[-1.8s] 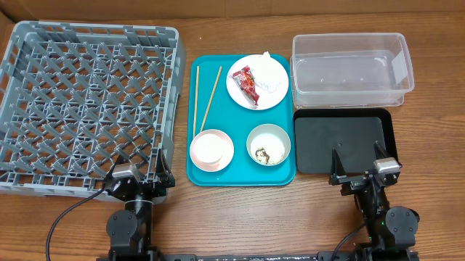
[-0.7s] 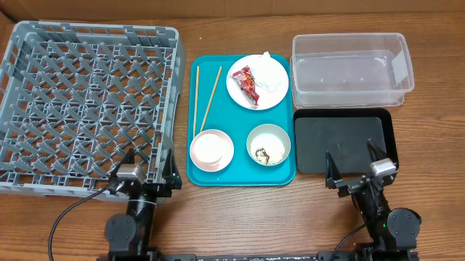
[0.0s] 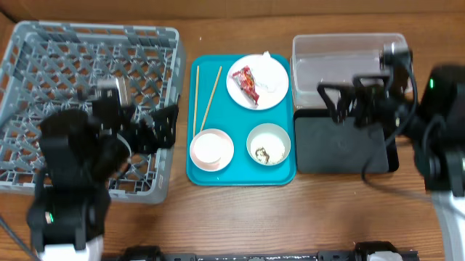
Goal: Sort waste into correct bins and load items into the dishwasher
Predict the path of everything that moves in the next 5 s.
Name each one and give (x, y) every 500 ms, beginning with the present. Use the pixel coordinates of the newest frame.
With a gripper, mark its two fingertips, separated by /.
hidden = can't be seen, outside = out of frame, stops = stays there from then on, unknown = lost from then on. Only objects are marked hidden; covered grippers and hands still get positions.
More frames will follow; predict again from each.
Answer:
crumpled white napkin: (267, 73) (267, 73) (266, 72) (267, 60) (270, 40) (280, 41) (295, 56) (310, 71) hidden hidden hidden
robot's left gripper: (136, 108)/(176, 107) (163, 113)/(196, 111) (144, 113)/(191, 141) (146, 121)/(191, 145) (147, 124)/(192, 148) (147, 124)/(192, 148) (147, 124)/(192, 148) (148, 117)/(193, 138) (150, 121)/(193, 142) (149, 119)/(193, 140) (154, 111)/(195, 128)
robot's right gripper: (318, 86)/(350, 77) (245, 84)/(277, 77) (253, 82)/(275, 77) (265, 88)/(272, 86) (273, 65)/(273, 65) (321, 53)/(321, 53) (290, 60)/(316, 61) (237, 90)/(260, 84) (259, 101)/(259, 101) (322, 53)/(322, 53) (294, 80)/(312, 83)

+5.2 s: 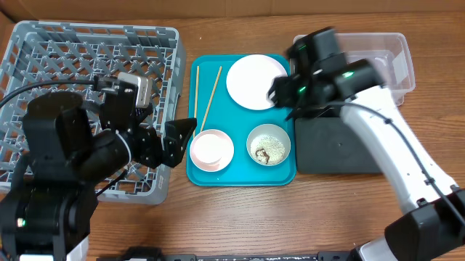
white cup: (209, 148) (209, 148) (211, 141) (222, 106) (218, 101) (212, 104) (213, 104) (180, 103) (122, 122) (80, 139) (77, 149)
robot's left gripper: (153, 109)/(195, 122) (145, 112)/(187, 120) (138, 114)/(181, 114) (148, 101)/(176, 94) (190, 96)/(190, 104) (202, 103)/(200, 110) (203, 106)/(201, 111) (181, 109)/(191, 110) (86, 136)/(103, 121) (64, 156)/(82, 138) (65, 156)/(81, 138)
robot's right gripper: (265, 102)/(283, 101) (217, 149)/(233, 142) (226, 145)/(227, 145) (244, 102)/(244, 102) (228, 92)/(228, 92) (226, 88)/(226, 88) (225, 87)/(225, 87) (233, 88)/(243, 82) (246, 108)/(260, 103) stops

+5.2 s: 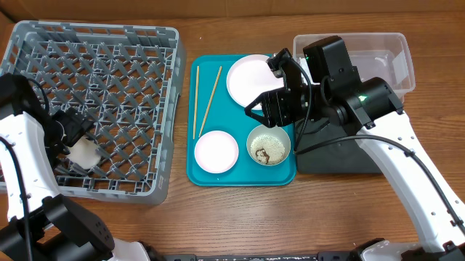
grey bowl: (268, 144) (268, 144) (268, 144) (273, 144) (286, 138) (307, 126) (319, 125) (326, 126) (322, 122) (318, 124) (308, 125)
white rice: (268, 149) (268, 149) (268, 149) (272, 149) (287, 142) (314, 137) (330, 147) (336, 149) stops
brown food scrap: (262, 154) (262, 154) (262, 154) (266, 154) (283, 146) (312, 133) (334, 142) (351, 154) stops
robot's left gripper: (61, 161)/(87, 131) (98, 126)/(129, 104) (135, 118)/(167, 112) (103, 130)/(157, 140) (103, 130)/(156, 139) (109, 118)/(158, 123) (113, 117)/(161, 121) stops
robot's right gripper: (248, 112)/(262, 106) (253, 118)/(271, 115) (240, 143)/(254, 141) (250, 148)/(251, 148) (258, 135)/(258, 135) (294, 120)/(294, 120) (322, 114)/(322, 114) (328, 112)/(328, 112) (328, 113)/(328, 113) (322, 114)/(322, 114) (320, 122)/(320, 122)

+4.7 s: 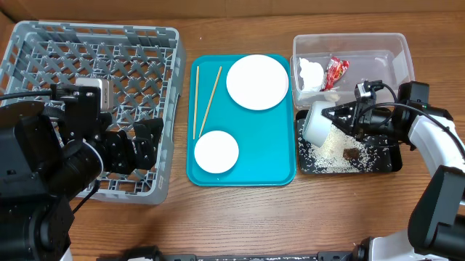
grey bowl: (318, 123) (302, 127) hidden (267, 141) (269, 142) stops
wooden chopstick: (211, 99) (211, 99) (211, 99) (211, 99) (211, 99) (211, 99) (211, 99) (193, 88) (169, 92) (153, 107) hidden
robot's left gripper: (114, 119)/(161, 123) (113, 117)/(161, 121) (117, 123)/(163, 125) (121, 127)/(165, 131) (164, 105)/(199, 108) (200, 94)/(217, 95) (209, 102)/(214, 102) (204, 87)/(204, 87) (147, 84)/(147, 84) (154, 99)/(154, 99) (162, 80)/(181, 82)
robot's right gripper: (322, 114)/(322, 114) (309, 126)/(309, 126) (254, 145)/(254, 145) (245, 138)/(269, 130) (299, 80)/(327, 86) (296, 92)/(325, 98) stops

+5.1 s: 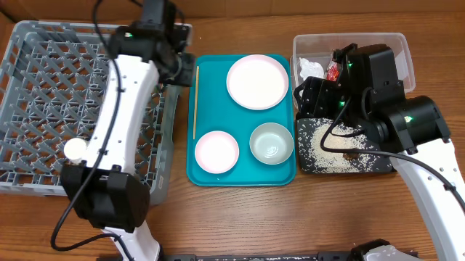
grey bowl: (272, 144) (272, 144) (272, 144) (272, 144) (272, 144) (272, 144) (272, 144) (272, 144) (267, 137) (251, 113) (160, 98)
wooden chopstick: (195, 102) (195, 102) (195, 102) (197, 97) (182, 90) (153, 90) hidden hidden hidden hidden hidden
robot's left gripper: (179, 75)/(195, 77) (198, 103)/(207, 103) (194, 105)/(204, 105) (201, 110)/(201, 110) (179, 72)/(179, 72) (149, 100)/(150, 100) (152, 100)/(165, 100) (203, 103)/(229, 109) (243, 129)/(256, 134) (237, 114)/(237, 114) (111, 87)/(111, 87)

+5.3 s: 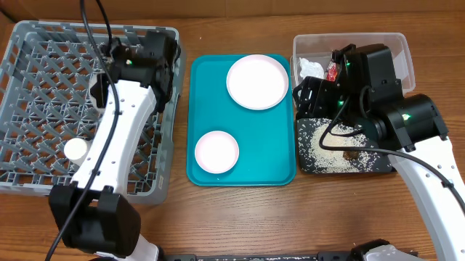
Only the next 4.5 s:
grey bowl: (105, 91) (112, 91) (119, 91) (116, 96) (123, 98) (137, 100) (145, 104) (151, 107) (151, 107) hidden
small pink plate: (217, 152) (217, 152) (217, 152) (217, 152) (217, 152) (217, 152) (217, 152) (218, 151) (227, 151) (155, 108)
robot's left gripper: (94, 94)/(94, 94) (104, 92)/(104, 92) (110, 97)/(110, 97) (99, 96)/(99, 96) (107, 96)/(107, 96) (131, 96)/(139, 100) (179, 102)/(196, 110) (194, 134)/(209, 137) (207, 153)/(208, 153) (163, 104)/(163, 104)

